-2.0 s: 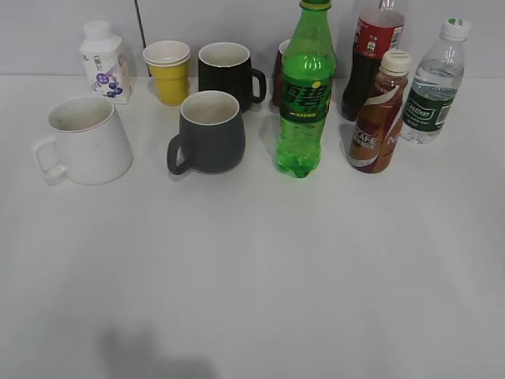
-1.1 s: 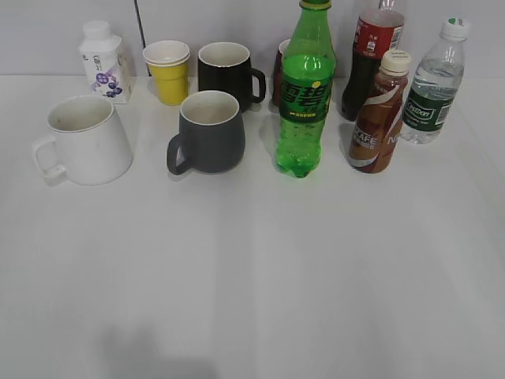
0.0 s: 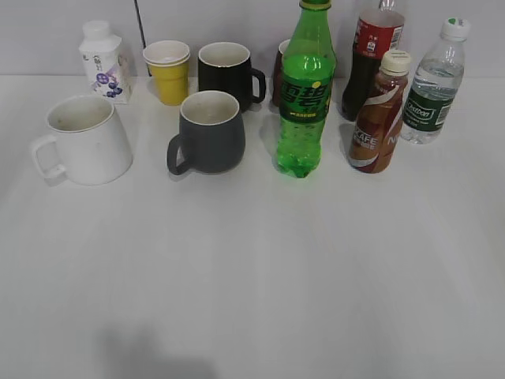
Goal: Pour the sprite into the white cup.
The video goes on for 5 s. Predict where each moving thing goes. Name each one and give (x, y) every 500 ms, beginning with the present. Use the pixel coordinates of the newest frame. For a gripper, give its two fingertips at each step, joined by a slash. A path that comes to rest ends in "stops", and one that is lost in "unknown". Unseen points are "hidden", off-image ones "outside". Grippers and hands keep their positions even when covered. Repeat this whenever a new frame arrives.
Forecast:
white mug: (86, 141) (86, 141) (86, 141) (86, 141) (86, 141) (84, 140) (75, 135) (73, 133) (63, 108) (51, 82) (47, 83)
robot's left gripper: outside outside (46, 194)/(61, 196) (23, 177)/(39, 183) (13, 159)/(37, 167) (27, 148)/(44, 154) (11, 136)/(24, 137) (25, 128)/(30, 128) (24, 112)/(27, 113) outside (2, 66)/(6, 67)

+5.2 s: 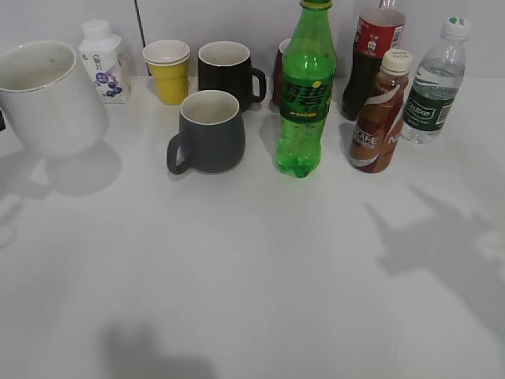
white mug: (49, 99) (48, 94) (47, 89) (47, 86) (47, 86) (80, 111) (155, 167) (185, 165) (181, 148) (196, 174) (201, 195)
green Sprite bottle: (305, 92) (305, 92) (305, 92) (305, 92) (306, 92) (310, 84) (318, 68) (306, 65) (294, 62) (297, 68) (298, 75)
robot's left gripper: (1, 74)/(4, 74) outside outside outside outside (0, 58)/(4, 59) (113, 113)/(115, 115) (154, 103)/(157, 106) (131, 87)/(135, 90) (140, 125)/(144, 128) (157, 141)/(161, 144)
robot's right gripper: outside outside (442, 109)/(469, 91) (365, 102)/(405, 85) (304, 133)/(350, 118) (278, 114)/(308, 106) (308, 100)/(331, 77) (311, 88)/(320, 49) (313, 64)/(312, 21) (316, 62)/(309, 20) (317, 61)/(307, 21)

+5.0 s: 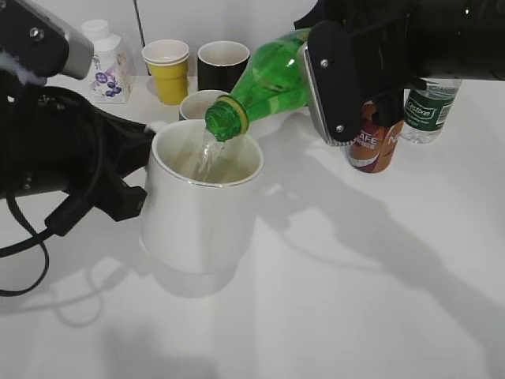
white mug: (201, 195) (202, 196) (202, 197) (190, 167) (140, 97) (98, 70) (94, 98) (100, 134) (103, 143) stops
green Sprite bottle: (298, 75) (299, 75) (298, 71) (296, 43) (308, 57) (307, 70) (310, 76) (315, 81) (314, 80) (314, 80) (313, 86)
robot's left gripper: (157, 141)/(161, 144) (158, 142)/(161, 144) (158, 141)/(161, 144) (151, 119)/(155, 122) (97, 46)/(101, 48) (43, 39)/(46, 40) (44, 81)/(47, 82) (60, 112)/(63, 113) (65, 119)/(69, 120) (57, 118)/(73, 123) (37, 120)/(55, 125)
robot's right gripper: (317, 61)/(307, 21) (318, 61)/(306, 21) (317, 60)/(306, 20) (308, 65)/(313, 22) (292, 81)/(320, 59) (279, 98)/(308, 87) (295, 99)/(323, 93) (288, 107)/(314, 98) (286, 104)/(313, 96) (286, 104)/(313, 96) (286, 110)/(313, 103)

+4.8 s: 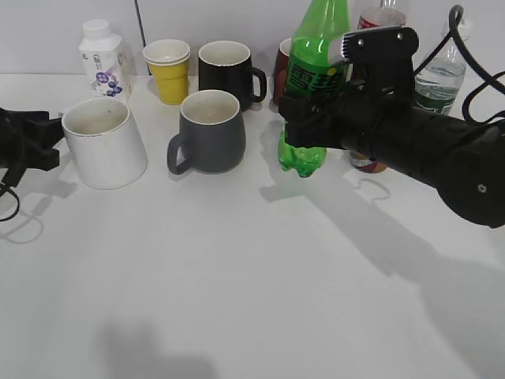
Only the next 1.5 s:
green Sprite bottle: (314, 80) (311, 98) stops
robot's left gripper: (46, 120)/(64, 125) (14, 110)/(34, 117) outside/(9, 78) outside
robot's right gripper: (286, 104)/(313, 97) (285, 124)/(311, 116) (284, 126)/(310, 118) (278, 102)/(317, 89)

